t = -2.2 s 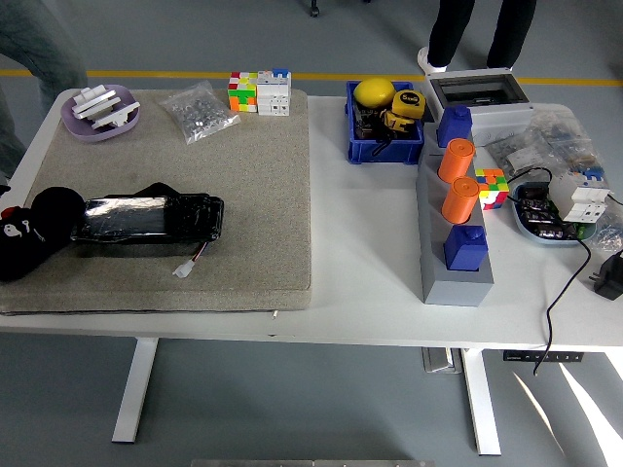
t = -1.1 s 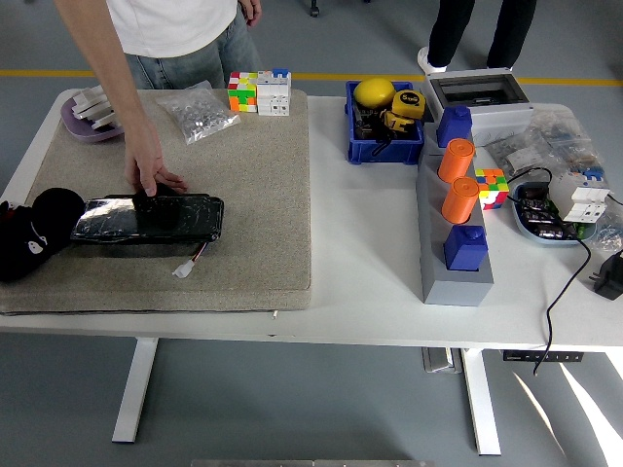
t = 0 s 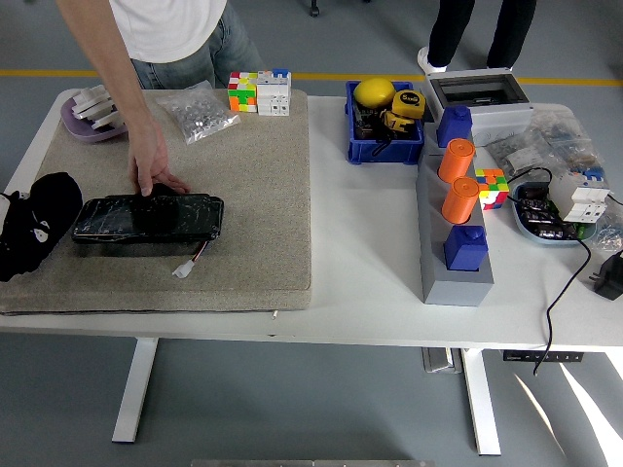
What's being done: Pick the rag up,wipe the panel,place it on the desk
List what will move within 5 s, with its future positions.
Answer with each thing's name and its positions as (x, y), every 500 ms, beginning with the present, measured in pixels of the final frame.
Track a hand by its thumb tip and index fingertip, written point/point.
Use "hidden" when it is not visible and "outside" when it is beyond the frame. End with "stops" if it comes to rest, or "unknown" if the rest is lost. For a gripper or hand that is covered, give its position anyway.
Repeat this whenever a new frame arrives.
black rag: (37, 226) (59, 209) (106, 212) (153, 214) (189, 217) (207, 218) (172, 216) (130, 213) (87, 211) (64, 211) (77, 212)
five-fingered robot hand: (37, 213)/(37, 198) (53, 200)/(56, 183) (94, 204)/(100, 185) (146, 206)/(155, 186) (190, 209)/(199, 190) (208, 211)/(218, 193) (169, 208)/(178, 188) (123, 205)/(130, 186) (79, 202)/(84, 183) (58, 201)/(62, 183) (70, 202)/(75, 184)

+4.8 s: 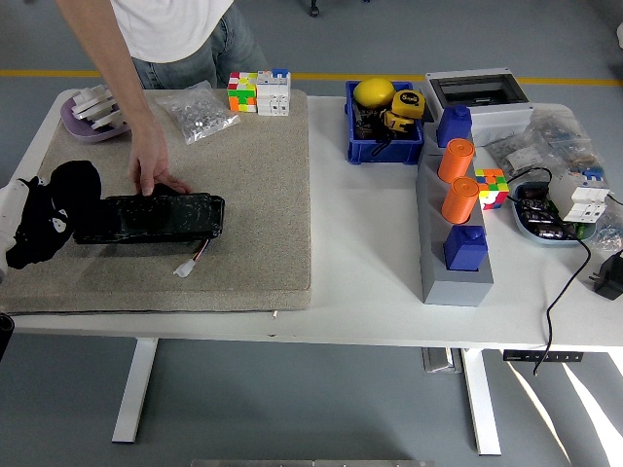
black rag: (59, 212) (103, 212) (161, 216) (203, 224) (191, 224) (154, 218) (115, 216) (86, 216) (68, 218) (106, 218) (156, 219)
five-fingered robot hand: (55, 202)/(57, 185) (94, 202)/(100, 184) (158, 208)/(166, 188) (205, 217)/(214, 197) (191, 217)/(200, 197) (148, 210)/(156, 190) (106, 208)/(113, 189) (77, 207)/(81, 189) (59, 209)/(62, 191) (96, 210)/(101, 191) (150, 211)/(158, 191)

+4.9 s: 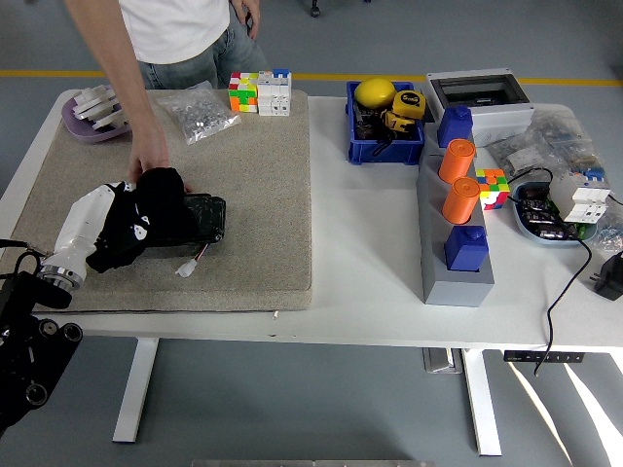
black rag: (147, 218) (192, 226) (210, 223) (177, 219) (130, 215) (88, 216) (50, 221) (26, 230) (27, 241) stops
five-fingered robot hand: (139, 209)/(147, 190) (194, 218)/(201, 197) (214, 215)/(222, 195) (175, 210)/(182, 191) (122, 207)/(128, 187) (80, 208)/(83, 190) (44, 213)/(47, 196) (21, 221)/(24, 206) (25, 232)/(24, 213) (41, 240)/(16, 198) (26, 216)/(4, 195)
human hand on the left: (148, 195)/(187, 193) (149, 196)/(187, 192) (148, 195)/(183, 190) (146, 194)/(182, 190) (145, 195)/(184, 192) (141, 174)/(180, 173) (133, 74)/(154, 80) (74, 15)/(79, 23) (72, 7)/(69, 17) outside outside
human hand on the right: (243, 24)/(252, 38) (244, 24)/(253, 38) (243, 22)/(252, 38) (240, 21)/(249, 37) (240, 20)/(248, 35) (243, 11)/(249, 25) (243, 5)/(248, 17) (250, 4)/(257, 15) outside outside outside

